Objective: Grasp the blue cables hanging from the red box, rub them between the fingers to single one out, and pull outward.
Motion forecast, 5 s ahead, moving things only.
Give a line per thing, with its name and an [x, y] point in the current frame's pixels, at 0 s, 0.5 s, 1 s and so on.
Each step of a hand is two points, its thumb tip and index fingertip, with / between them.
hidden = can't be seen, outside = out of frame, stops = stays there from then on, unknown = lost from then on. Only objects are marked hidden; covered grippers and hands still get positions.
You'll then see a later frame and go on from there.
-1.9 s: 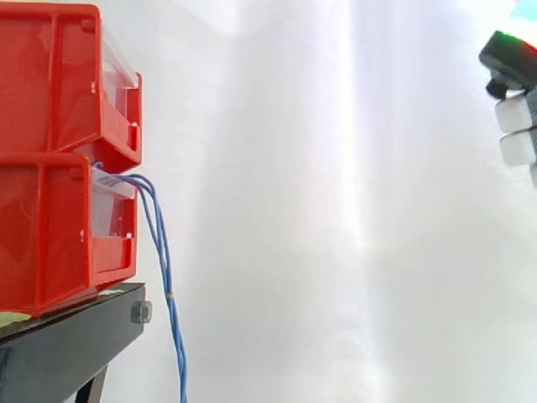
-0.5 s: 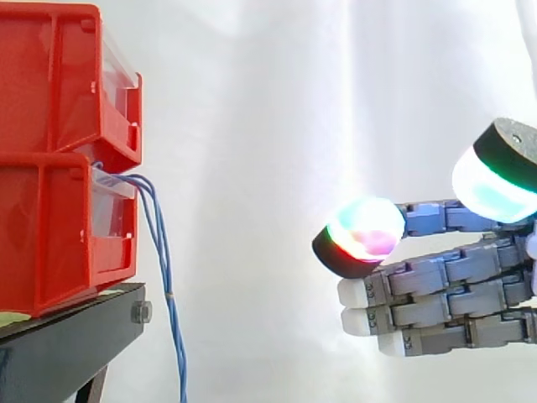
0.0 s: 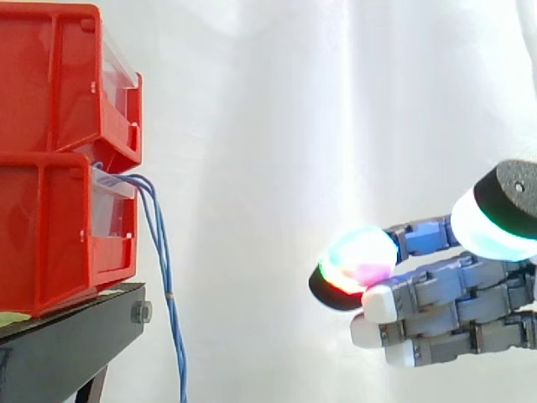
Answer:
blue cable bundle: [165, 264] [165, 264] [165, 264] [165, 264] [165, 264] [164, 264] [160, 264] [160, 264] [166, 264] [170, 262] [182, 260]
five-fingered robot hand: [463, 222]/[337, 269] [413, 260]/[291, 336] [387, 285]/[272, 366] [376, 296]/[268, 365] [362, 285]/[256, 360] [335, 314]/[231, 397] [284, 298]/[183, 385] [233, 320]/[146, 388] [200, 364]/[134, 401] [201, 340]/[134, 390] [215, 279]/[152, 344]

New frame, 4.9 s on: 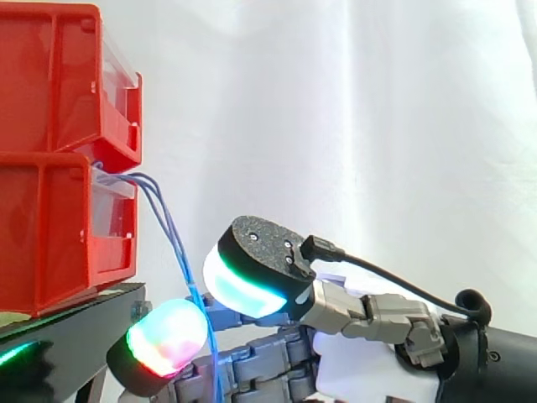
blue cable bundle: [182, 260] [183, 260] [185, 259] [202, 254] [216, 258] [230, 261] [235, 250] [248, 229] [266, 210] [270, 207] [270, 208]
five-fingered robot hand: [214, 273]/[149, 340] [218, 304]/[165, 361] [218, 319]/[172, 371] [222, 277]/[183, 329] [230, 269]/[201, 317] [238, 260]/[219, 305] [239, 245]/[220, 292] [251, 218]/[236, 265] [270, 192]/[260, 235] [271, 186]/[263, 230] [271, 188]/[264, 229]

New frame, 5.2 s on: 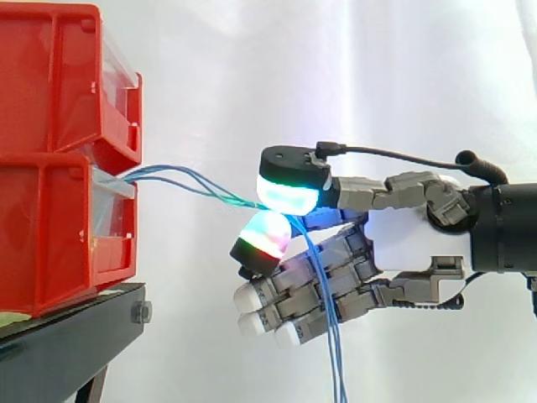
blue cable bundle: [272, 210] [274, 212] [272, 206] [276, 211] [276, 215] [272, 211] [273, 212] [271, 215] [263, 212] [273, 208] [281, 218]
five-fingered robot hand: [270, 195]/[264, 229] [271, 197]/[264, 230] [271, 182]/[267, 229] [271, 194]/[266, 231] [273, 204]/[264, 234] [276, 201]/[265, 235] [273, 188]/[265, 234] [274, 198]/[262, 233] [279, 223]/[256, 229] [286, 236]/[260, 232] [285, 200]/[268, 237]

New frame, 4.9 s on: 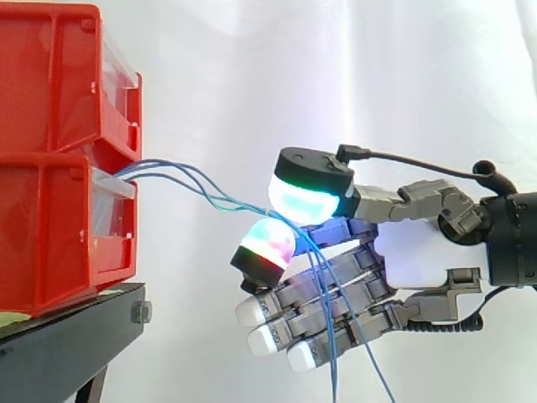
blue cable bundle: [281, 218] [280, 219] [278, 220] [278, 224] [274, 224] [268, 222] [272, 222] [274, 222] [263, 232] [262, 228] [264, 216]
five-fingered robot hand: [285, 201]/[268, 237] [282, 195]/[269, 239] [280, 197]/[269, 240] [281, 209]/[268, 240] [283, 217]/[268, 242] [288, 247]/[263, 246] [289, 249]/[264, 247] [286, 229]/[266, 248] [289, 217]/[277, 264] [286, 209]/[276, 258] [280, 204]/[269, 241]

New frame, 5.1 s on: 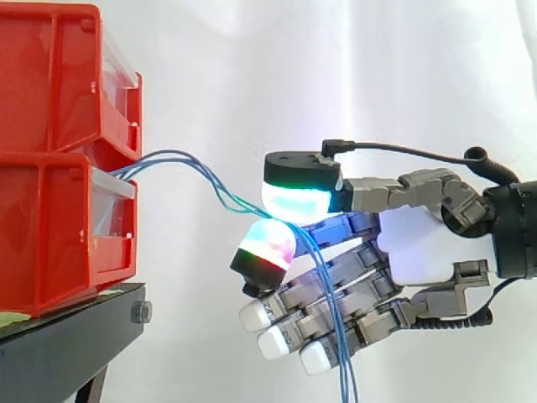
blue cable bundle: [264, 214] [264, 207] [263, 208] [264, 213] [262, 207] [263, 211] [265, 215] [266, 218] [268, 222] [275, 217] [291, 198]
five-fingered robot hand: [279, 202]/[268, 238] [280, 201]/[266, 232] [281, 204]/[267, 235] [282, 205]/[265, 236] [281, 186]/[265, 235] [281, 198]/[265, 236] [282, 208]/[266, 237] [284, 211]/[271, 242] [287, 213]/[275, 248] [296, 210]/[282, 243] [314, 196]/[293, 222]

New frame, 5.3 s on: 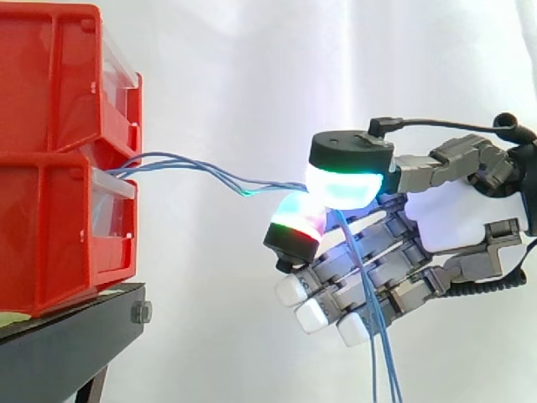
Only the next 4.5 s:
five-fingered robot hand: [325, 188]/[300, 210] [310, 170]/[300, 210] [311, 174]/[300, 210] [309, 167]/[300, 209] [307, 160]/[300, 209] [307, 176]/[300, 210] [310, 164]/[300, 209] [312, 177]/[302, 212] [315, 177]/[304, 212] [320, 170]/[305, 213]

